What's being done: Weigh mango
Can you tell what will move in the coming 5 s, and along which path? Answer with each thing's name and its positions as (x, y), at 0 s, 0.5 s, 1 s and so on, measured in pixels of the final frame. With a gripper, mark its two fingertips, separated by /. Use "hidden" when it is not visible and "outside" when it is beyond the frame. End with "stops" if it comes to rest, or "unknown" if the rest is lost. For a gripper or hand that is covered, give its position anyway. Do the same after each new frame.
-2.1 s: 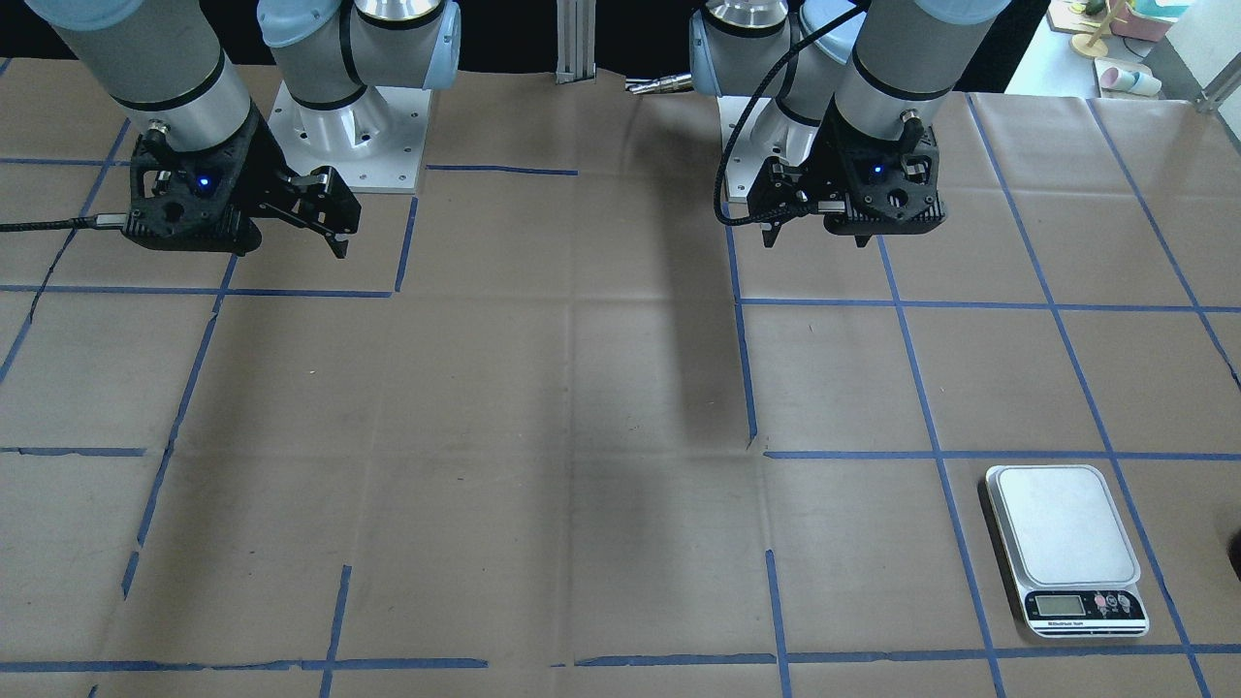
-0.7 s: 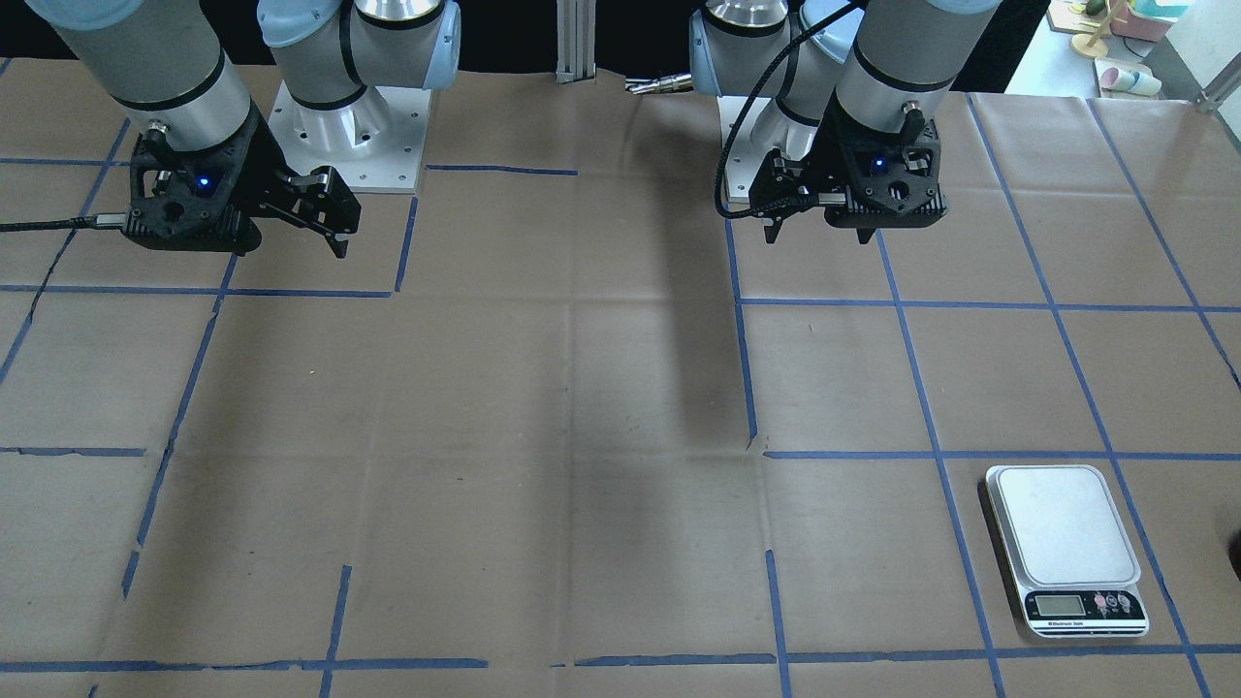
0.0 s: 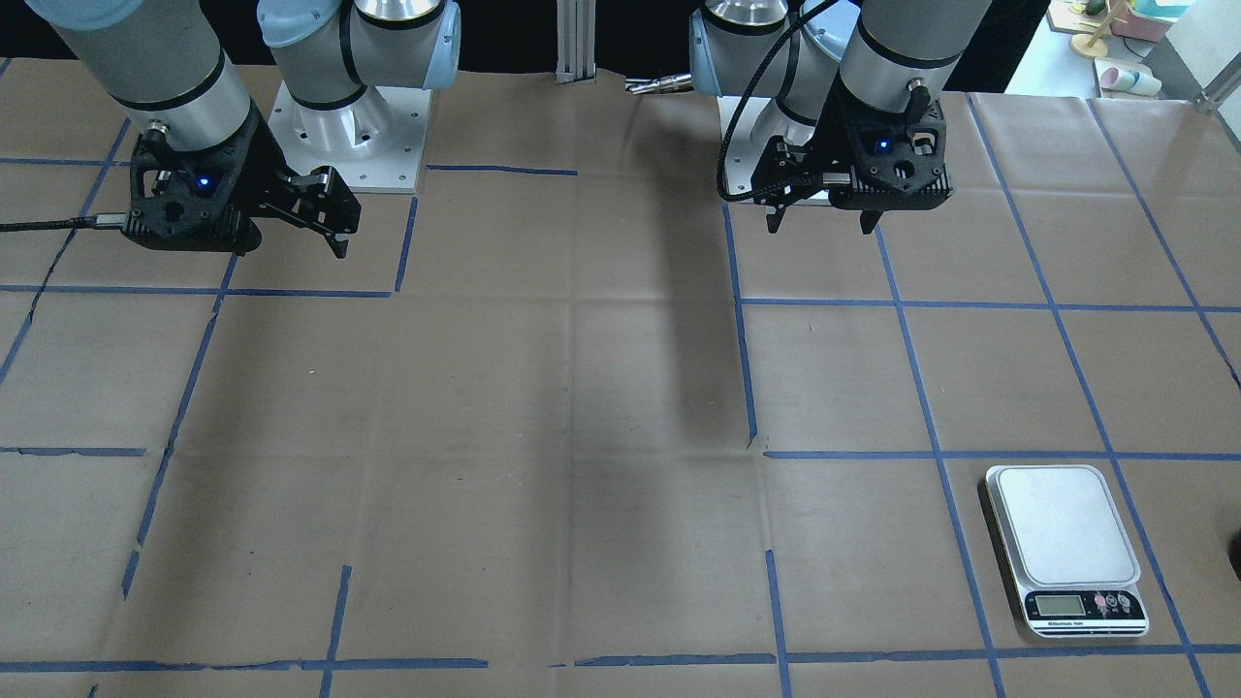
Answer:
robot's left gripper: (859, 228)/(774, 227) (860, 224)/(776, 223) (864, 230)/(780, 228) (929, 250)/(846, 248) (1021, 270)/(941, 275) (1109, 342)/(1030, 348) (1205, 424)/(1125, 427) outside outside outside outside

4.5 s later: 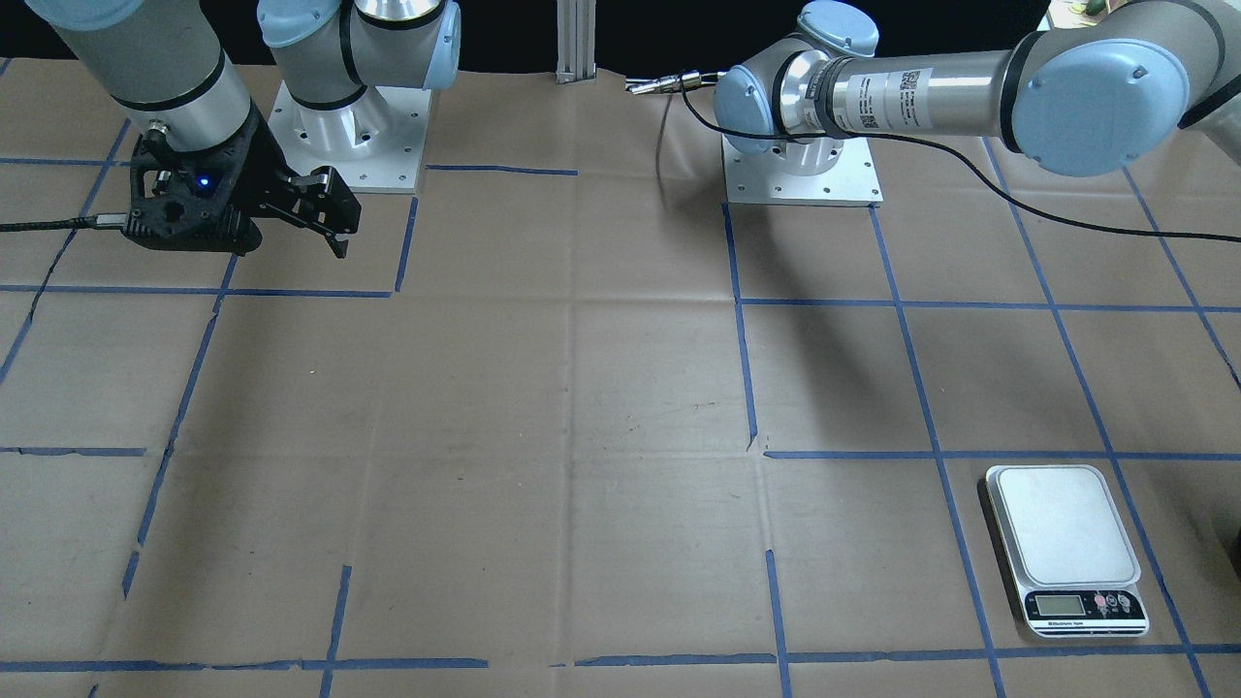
red and yellow mango: hidden hidden hidden hidden hidden hidden (1156, 522) (1108, 525) (1092, 527) stops
robot's left gripper: outside outside outside outside outside (1233, 561)/(1183, 560) (1135, 529)/(1086, 531) (1121, 538)/(1073, 540) (1109, 542)/(1062, 544) (1113, 539)/(1055, 542) (1133, 519)/(1056, 521)

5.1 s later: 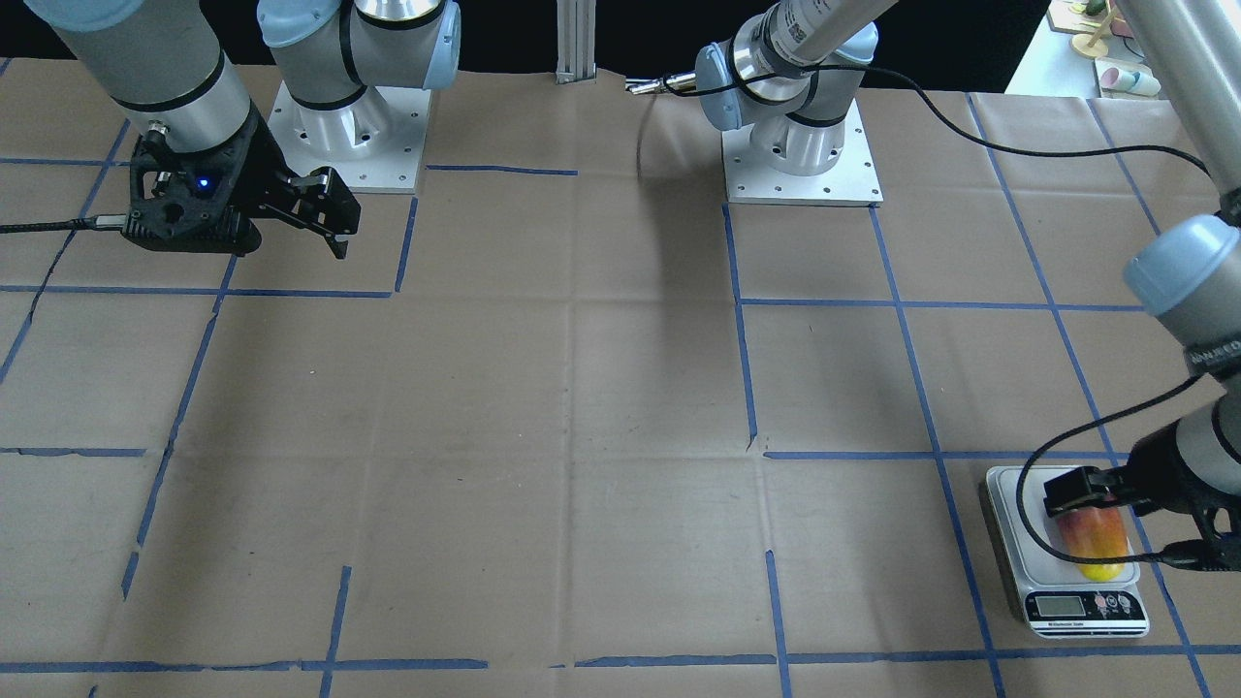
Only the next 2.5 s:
robot's left gripper: (1127, 509)/(1048, 510) (996, 420)/(912, 422) (869, 359)/(780, 354) (858, 330)/(768, 325) stops

